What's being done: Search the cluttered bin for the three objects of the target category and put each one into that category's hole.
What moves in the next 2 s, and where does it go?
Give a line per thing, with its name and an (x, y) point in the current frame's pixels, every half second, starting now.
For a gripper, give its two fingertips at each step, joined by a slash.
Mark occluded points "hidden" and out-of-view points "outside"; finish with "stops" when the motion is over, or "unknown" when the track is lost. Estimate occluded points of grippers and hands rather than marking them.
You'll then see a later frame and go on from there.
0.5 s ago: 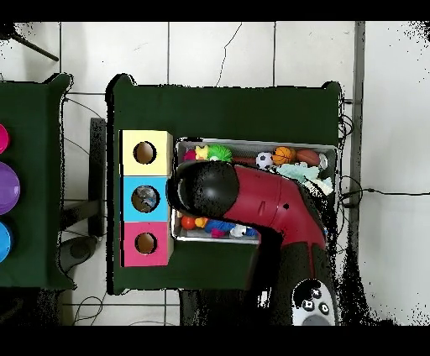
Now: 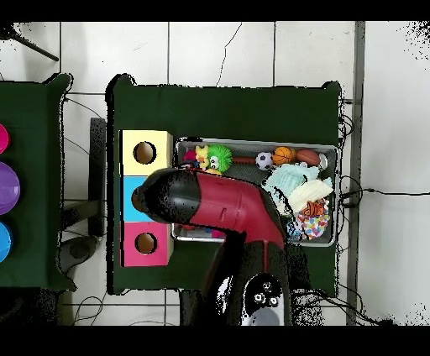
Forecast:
gripper: (192, 182)/(193, 183) (179, 192)/(180, 193) (177, 196)/(177, 197) (168, 201)/(168, 202) (160, 200)/(160, 202)

